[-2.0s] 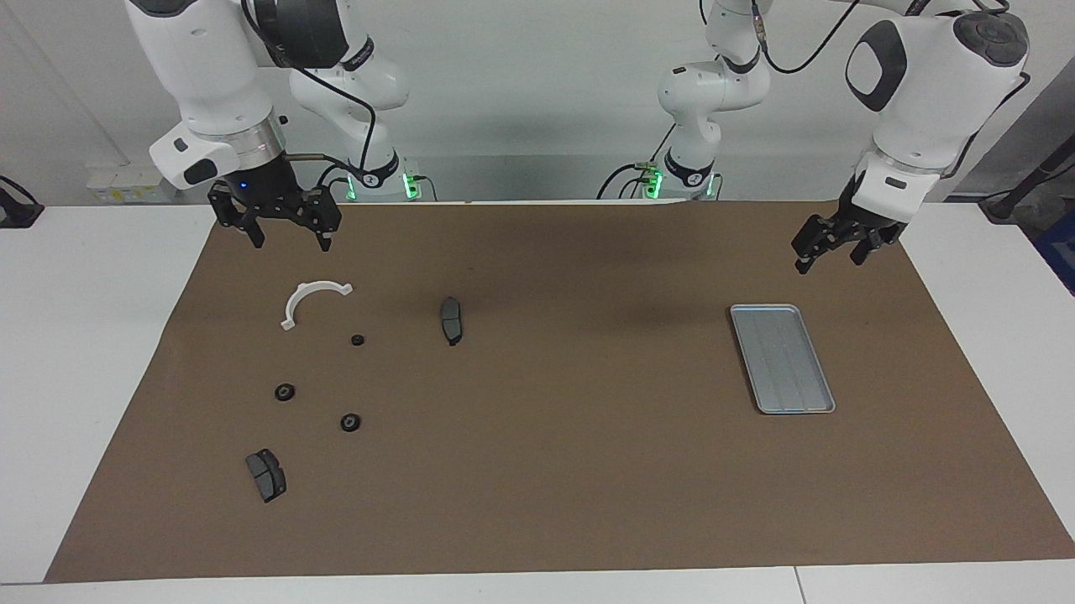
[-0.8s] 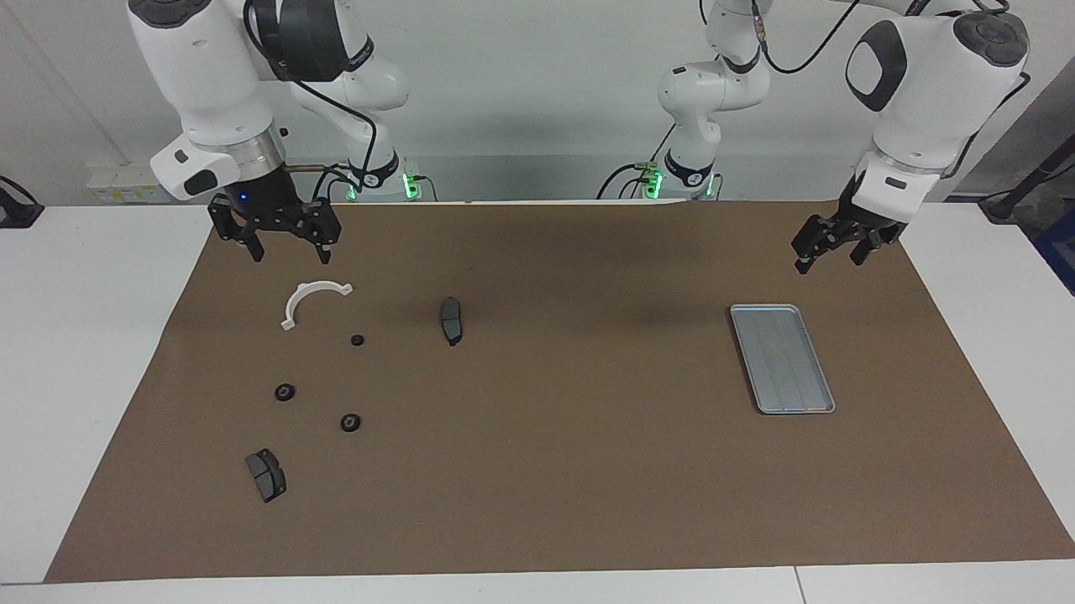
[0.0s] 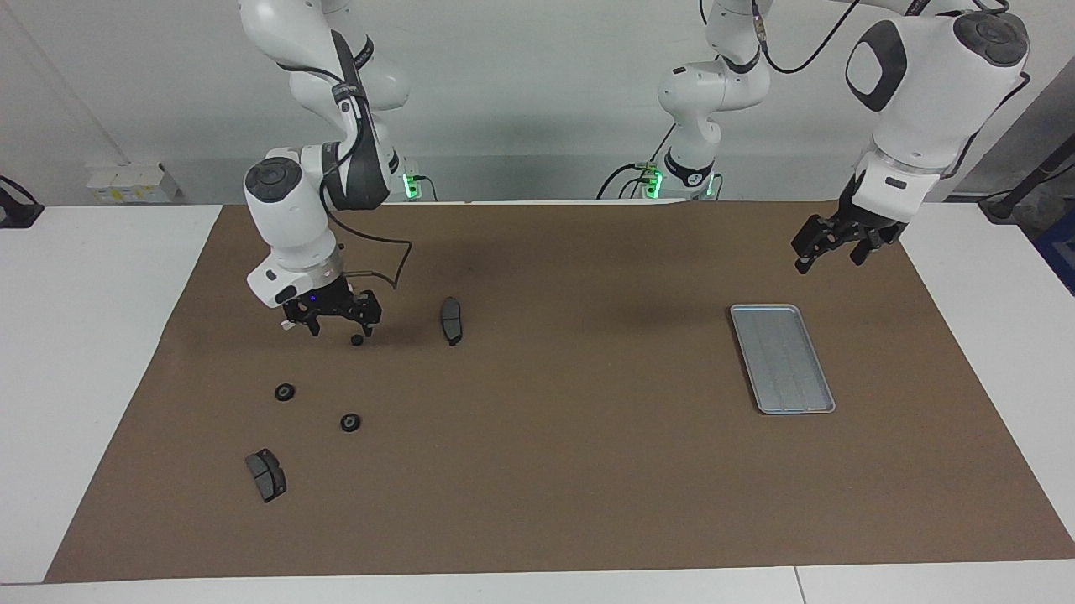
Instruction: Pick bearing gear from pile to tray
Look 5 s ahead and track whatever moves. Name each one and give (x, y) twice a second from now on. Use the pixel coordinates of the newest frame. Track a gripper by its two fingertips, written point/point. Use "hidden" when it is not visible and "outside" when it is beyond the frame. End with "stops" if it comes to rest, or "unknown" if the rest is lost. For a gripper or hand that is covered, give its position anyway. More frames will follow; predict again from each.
small black bearing gear: (358, 341) (358, 341) (358, 341) (358, 341) (358, 341) (379, 341) (440, 339) (526, 337) (579, 341) (596, 340) (591, 344)
robot's left gripper: (805, 269)/(856, 259) (805, 269)/(856, 259) (805, 269)/(856, 259) (805, 269)/(856, 259) (805, 269)/(856, 259) (805, 269)/(856, 259) (805, 269)/(856, 259) (805, 269)/(856, 259) (805, 269)/(856, 259) (801, 269)/(852, 260) (784, 278)/(836, 269)
robot's right gripper: (318, 332)/(367, 333) (328, 344)/(374, 345) (330, 346)/(376, 346) (337, 341)/(379, 342) (354, 344)/(368, 344) (363, 348)/(375, 348) (437, 340)/(449, 340) (518, 339)/(531, 338) (580, 347)/(592, 348) (588, 344)/(599, 344) (574, 343)/(606, 343)

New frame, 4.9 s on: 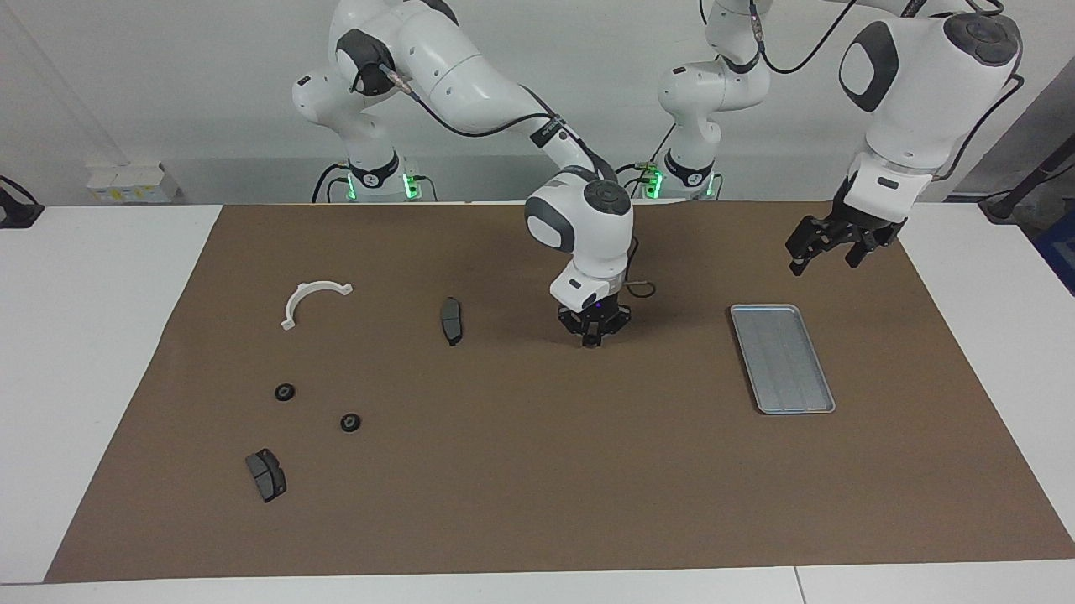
small black bearing gear: (591, 344) (591, 344) (591, 344) (591, 344) (591, 344) (591, 344) (591, 344) (589, 344) (603, 351) (651, 369) (729, 363)
black bearing gear: (351, 423) (351, 423) (351, 423) (351, 423) (351, 423) (351, 423) (353, 422) (365, 414) (395, 396) (457, 364) (516, 348)
robot's left gripper: (794, 275)/(845, 266) (729, 289)/(779, 280) (629, 323)/(679, 319) (584, 351)/(630, 347) (579, 348)/(619, 345) (579, 346)/(602, 345) (580, 345)/(601, 344) (577, 344)/(596, 344) (583, 346)/(593, 345) (682, 375)/(693, 373) (793, 369)/(804, 368)
robot's right gripper: (581, 343)/(602, 344) (525, 354)/(575, 357) (395, 367)/(446, 366) (299, 404)/(348, 402) (312, 413)/(360, 409) (321, 422)/(362, 418) (340, 426)/(360, 424) (358, 414)/(377, 413) (415, 387)/(434, 387) (466, 356)/(485, 356) (542, 326)/(561, 325)

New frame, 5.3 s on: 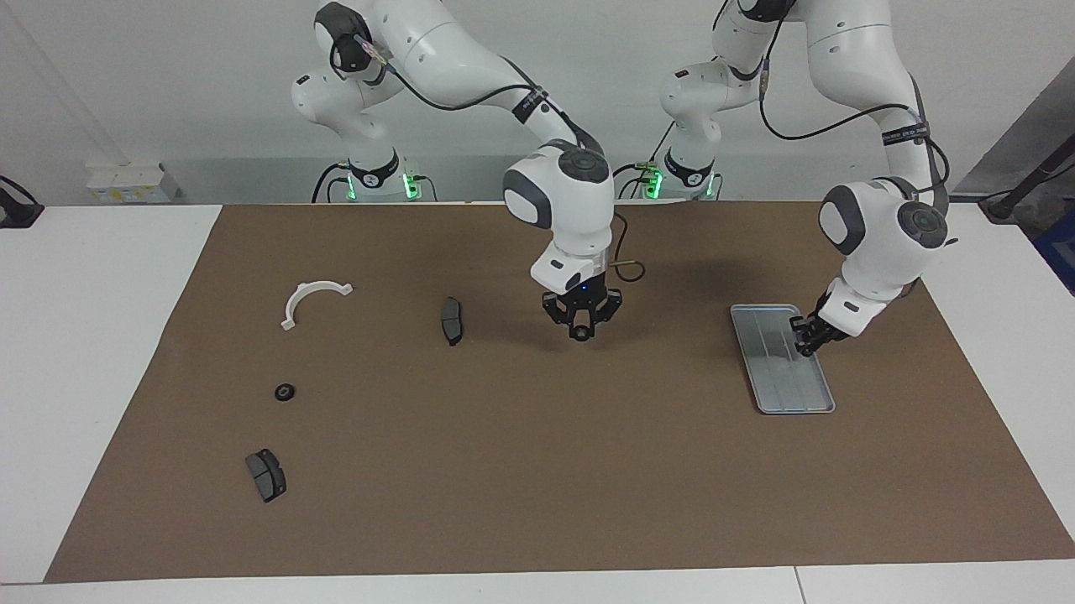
black bearing gear: (581, 332) (590, 341) (584, 351) (584, 351) (584, 351) (584, 351) (597, 355) (627, 366) (722, 372) (781, 355) (785, 350)
black bearing gear: (286, 393) (286, 393) (286, 393) (286, 393) (286, 393) (286, 393) (286, 393) (286, 393) (287, 393) (320, 385) (423, 360)
robot's left gripper: (802, 350)/(813, 349) (790, 337)/(812, 336) (758, 351)/(790, 348) (639, 349)/(669, 345) (582, 351)/(613, 349) (568, 354)/(598, 353) (573, 353)/(593, 352) (599, 362)/(615, 360) (739, 382)/(756, 378) (785, 354)/(801, 352) (781, 349)/(805, 346)
robot's right gripper: (571, 335)/(589, 334) (580, 343)/(599, 342) (550, 348)/(596, 348) (463, 352)/(510, 353) (373, 355)/(420, 363) (281, 371)/(325, 380) (252, 391)/(294, 396) (267, 395)/(295, 398) (273, 394)/(297, 397) (294, 393)/(311, 395) (414, 362)/(431, 365)

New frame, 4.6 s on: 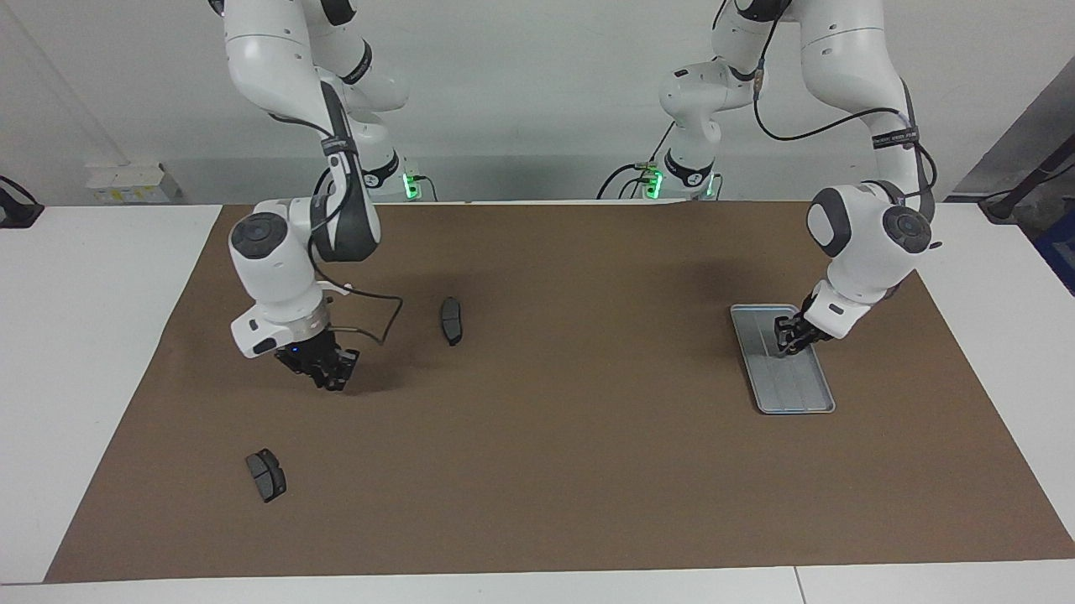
black bearing gear: (333, 383) (459, 351) (535, 350) (576, 351) (574, 354) (574, 354) (574, 354) (574, 354) (594, 358) (689, 369) (762, 361)
robot's left gripper: (785, 348)/(801, 347) (782, 351)/(807, 349) (744, 363)/(771, 358) (686, 374)/(713, 366) (659, 385)/(685, 376) (586, 385)/(614, 380) (565, 372)/(590, 369) (567, 361)/(586, 359) (569, 358)/(585, 356) (689, 378)/(706, 374) (783, 362)/(800, 361)
robot's right gripper: (321, 385)/(338, 387) (445, 354)/(462, 357) (552, 351)/(569, 353) (568, 351)/(586, 354) (533, 355)/(579, 362) (417, 348)/(468, 357) (321, 315)/(379, 323) (268, 260)/(329, 269) (263, 260)/(323, 265) (266, 246)/(326, 251) (268, 242)/(327, 246)

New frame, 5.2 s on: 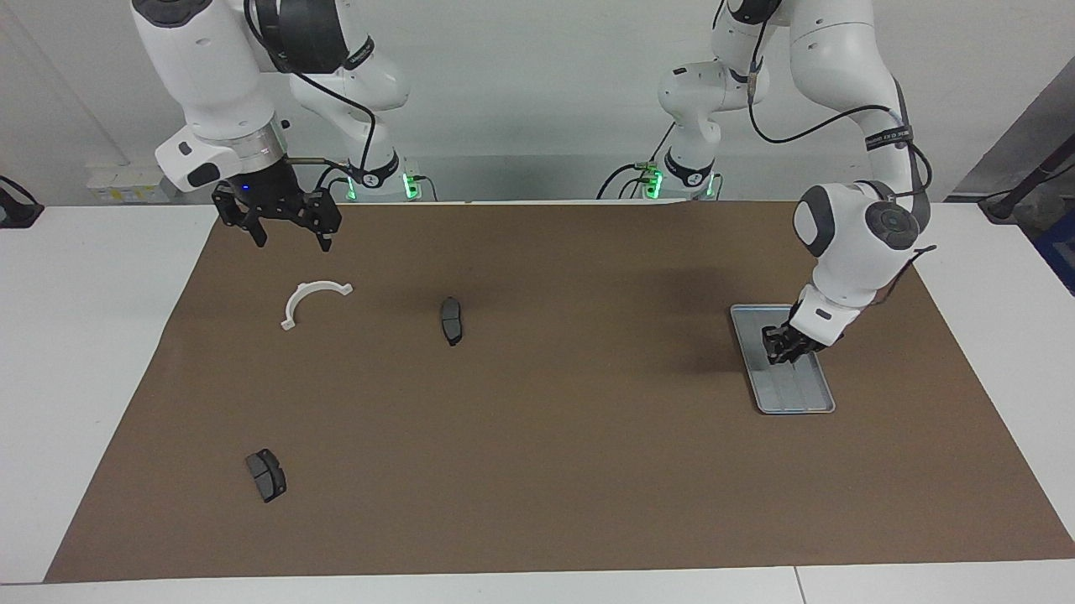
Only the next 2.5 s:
robot's left gripper: (774, 361)/(792, 359) (765, 354)/(811, 350) (790, 303)/(842, 299) (811, 250)/(868, 247) (790, 259)/(849, 259) (799, 262)/(857, 261)

